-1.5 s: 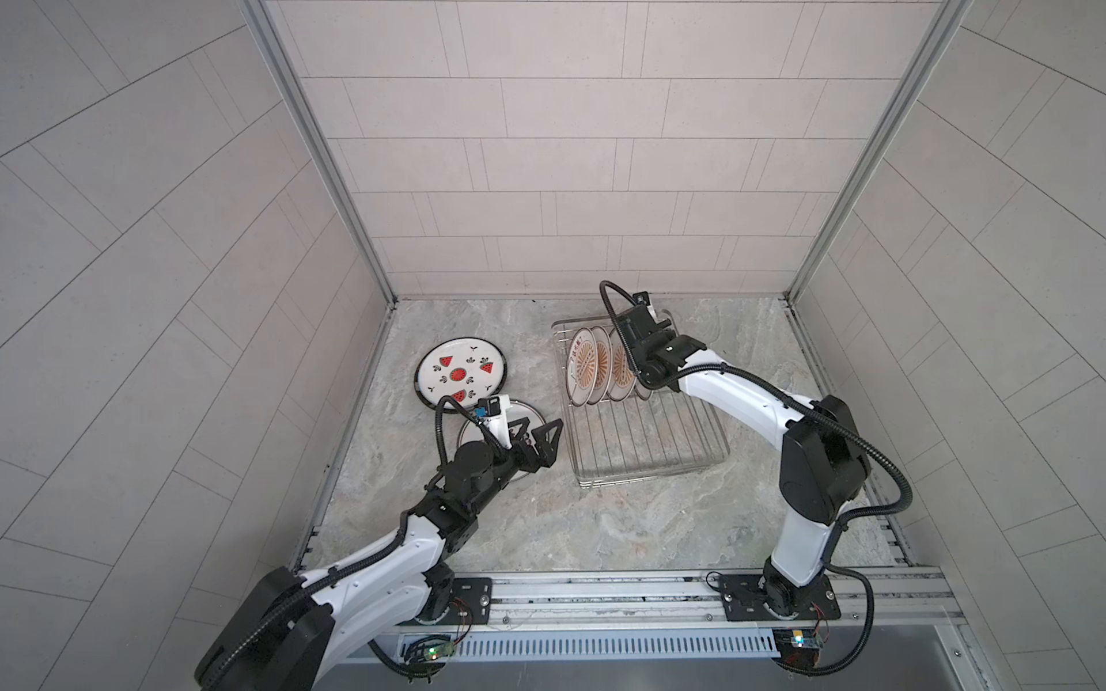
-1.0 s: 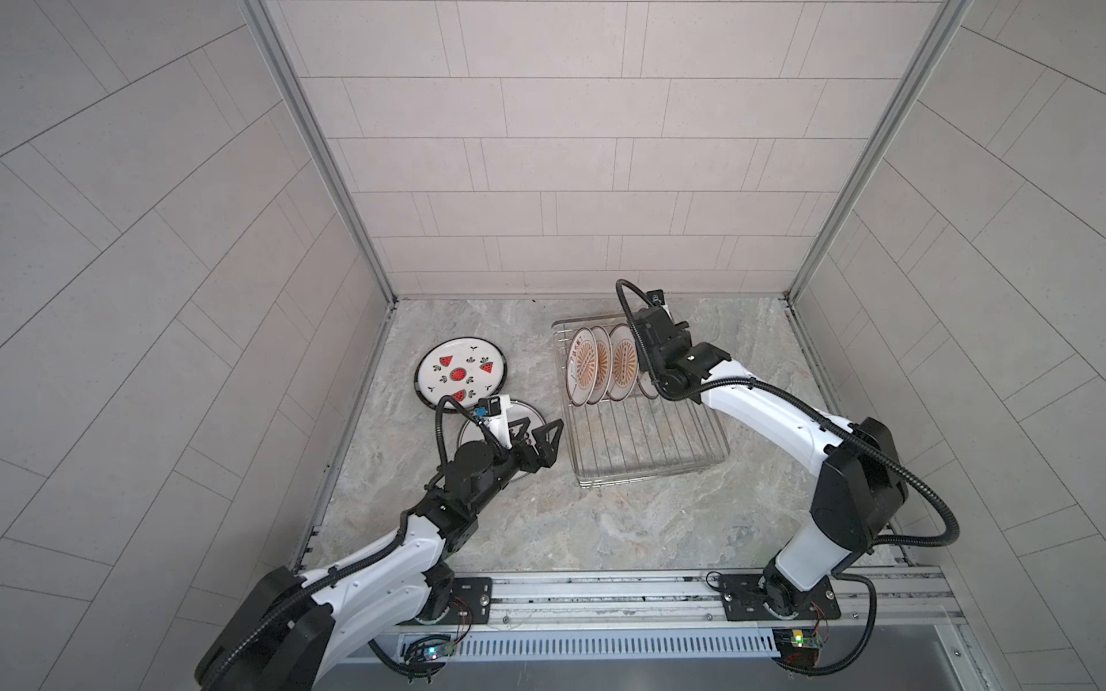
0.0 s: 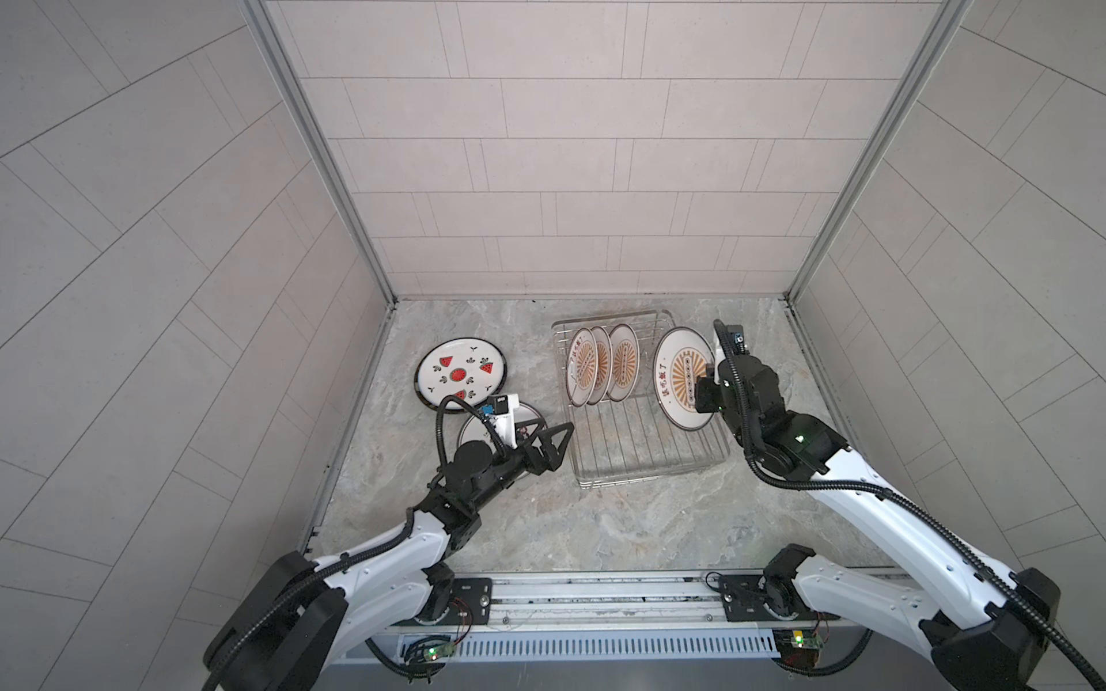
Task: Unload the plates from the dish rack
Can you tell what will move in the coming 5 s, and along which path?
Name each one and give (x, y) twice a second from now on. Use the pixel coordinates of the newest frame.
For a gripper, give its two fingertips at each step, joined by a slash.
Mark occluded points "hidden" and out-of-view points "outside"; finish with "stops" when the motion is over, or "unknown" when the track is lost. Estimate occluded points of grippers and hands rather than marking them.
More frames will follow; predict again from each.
large white plate with orange sunburst: (684, 378) (680, 385) (676, 391) (667, 400) (656, 410) (644, 419) (638, 425) (638, 424) (629, 411) (591, 399) (529, 389)
left gripper: (572, 423)/(543, 420) (578, 420)/(551, 412) (585, 417)/(558, 404) (592, 418)/(570, 406) (600, 422)/(584, 416) (608, 425)/(598, 425) (612, 427)/(605, 430) (612, 425)/(605, 430) (603, 416)/(598, 422) (570, 409)/(565, 415) (515, 406)/(512, 413)
right gripper: (695, 384)/(702, 385) (698, 384)/(704, 389) (702, 385)/(706, 392) (696, 389)/(700, 398) (685, 396)/(689, 404) (673, 403)/(678, 410) (666, 408)/(673, 413) (662, 411)/(679, 407) (662, 418)/(688, 387) (667, 422)/(695, 389) (639, 439)/(667, 401)

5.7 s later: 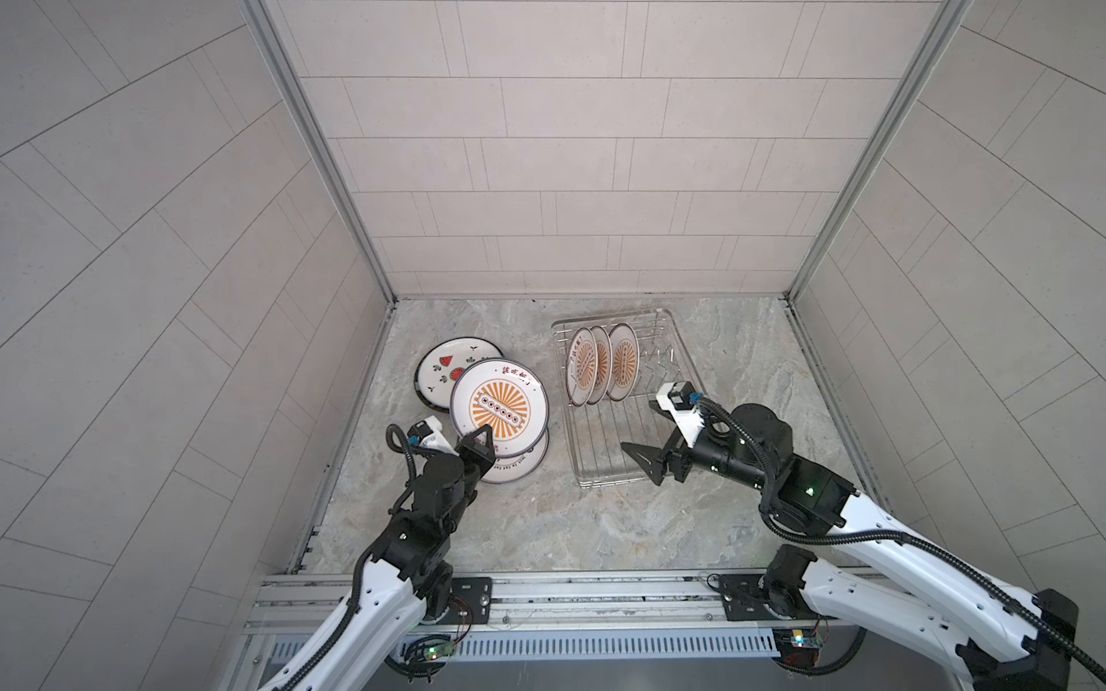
large white plate with orange sunburst: (499, 408) (496, 432) (497, 433) (499, 438) stops
left gripper: (491, 427)/(487, 432) (487, 451)/(484, 456) (492, 452)/(488, 458) (495, 453)/(491, 458) (497, 454)/(493, 460) (499, 453)/(494, 459) (499, 453)/(494, 458) (498, 453)/(492, 459) (496, 444)/(489, 452) (498, 423)/(487, 435) (540, 417)/(515, 424)
right gripper: (620, 444)/(652, 404) (608, 451)/(639, 411) (592, 462)/(623, 423) (589, 463)/(620, 425) (589, 463)/(620, 425) (589, 463)/(620, 425) (588, 463)/(620, 425) (588, 463)/(619, 425) (591, 456)/(625, 425) (600, 441)/(638, 425) (603, 410)/(642, 411)

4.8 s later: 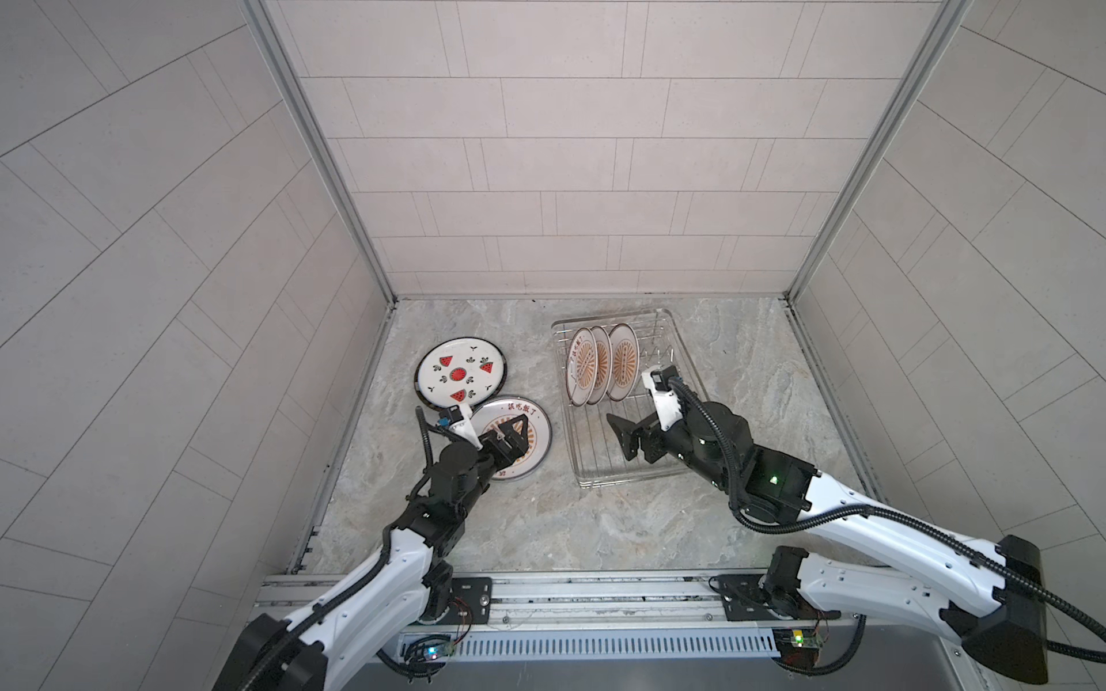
left gripper: (527, 415)/(506, 425) (560, 420)/(529, 422) (548, 415)/(520, 418) (544, 417)/(515, 419) (541, 419)/(510, 419) stops
right gripper: (607, 415)/(648, 415) (598, 404)/(633, 406) (593, 375)/(622, 375) (583, 366)/(610, 366) (574, 358)/(598, 356) (569, 353)/(591, 352) (566, 351)/(588, 351) stops

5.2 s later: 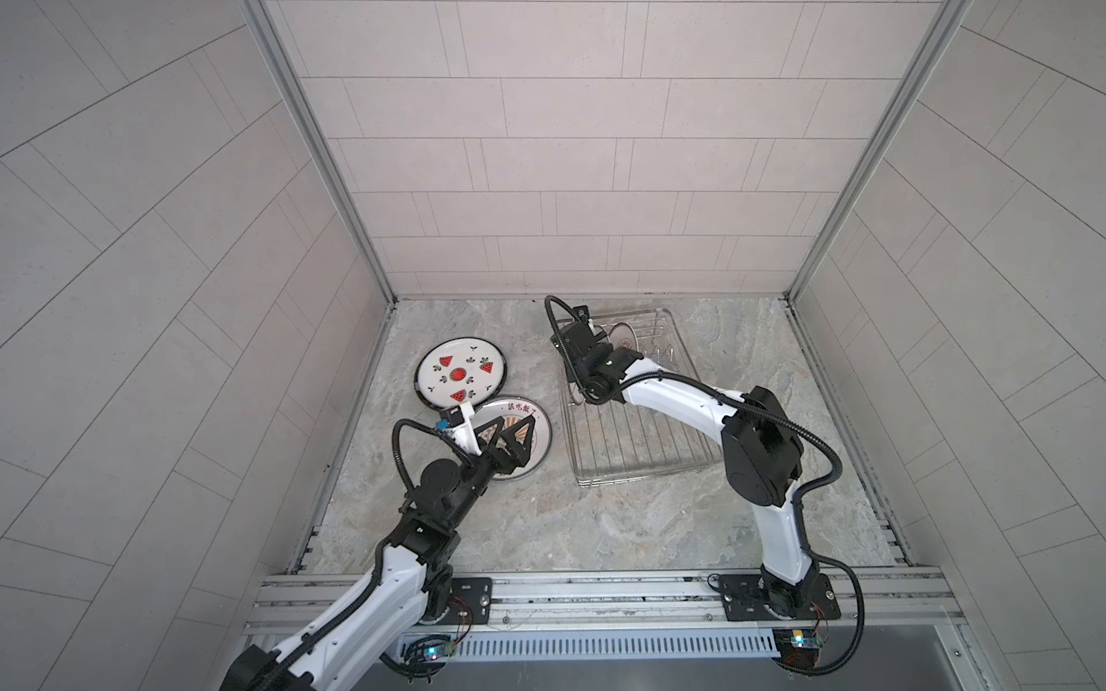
small white plate with orange sunburst: (582, 366) (579, 360) (586, 361) (603, 377) (616, 395) (606, 408) (601, 422) (603, 418) (598, 413) (566, 395) (537, 404)
left gripper: (534, 416)/(503, 418) (533, 416)/(502, 418) (532, 416)/(501, 418) (537, 421)/(506, 419) (547, 428)/(518, 422) (577, 436)/(550, 423) (586, 420)/(574, 427) (588, 416)/(581, 422) (582, 411)/(577, 416) (551, 397)/(547, 404) (523, 408)/(520, 415)
right gripper: (570, 354)/(579, 354) (569, 353)/(577, 353) (577, 360)/(586, 360) (603, 372)/(610, 376) (630, 381)/(635, 387) (621, 385)/(627, 392) (615, 389)/(620, 396) (612, 390)/(617, 397) (607, 399)/(620, 399) (625, 415)/(653, 395) (594, 437)/(622, 406)

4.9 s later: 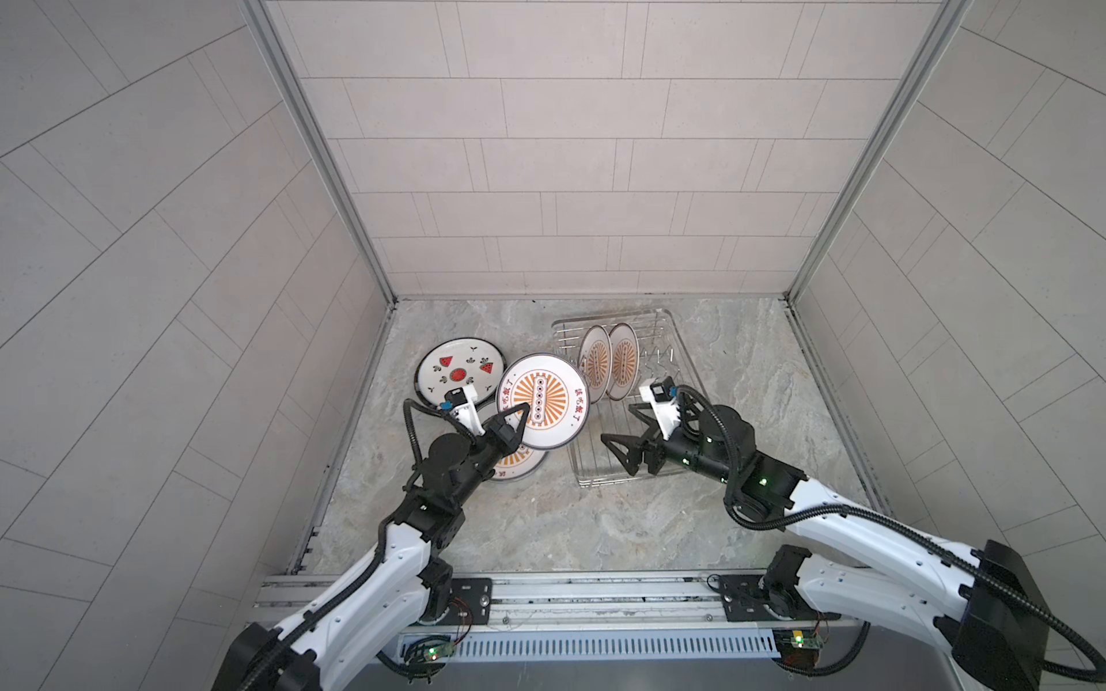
small white plate with orange sunburst: (543, 401) (513, 416) (509, 426) (505, 435) stops
left gripper: (529, 404)/(525, 411) (501, 422)/(498, 428) (498, 432)/(494, 439) (494, 442)/(491, 449) (494, 442)/(491, 449) (489, 456)/(484, 460) (489, 458)/(482, 461) (486, 455)/(478, 456) (513, 418)/(495, 431) (544, 415)/(516, 419) (554, 420)/(524, 419)
right gripper: (601, 437)/(629, 406) (565, 439)/(594, 406) (556, 437)/(586, 407) (546, 435)/(577, 408) (548, 434)/(577, 408) (550, 432)/(579, 408) (550, 432)/(579, 408) (551, 432)/(580, 408) (562, 421)/(596, 412) (594, 396)/(630, 399) (603, 376)/(635, 381)

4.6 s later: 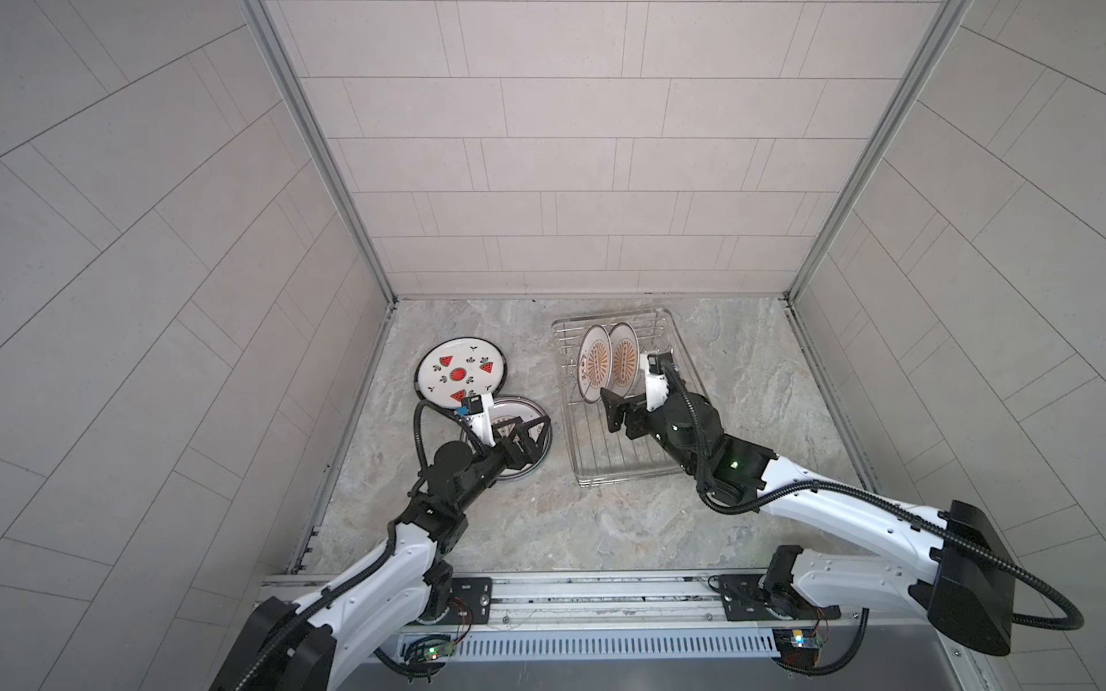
right gripper: (601, 390)/(638, 396) (603, 372)/(635, 377) (594, 358)/(619, 359) (591, 354)/(612, 354) (582, 351)/(603, 352) (580, 350)/(597, 351) (581, 351)/(593, 352) (584, 353)/(594, 354) (589, 356)/(598, 356) (605, 363)/(614, 366) (622, 366)/(629, 371)

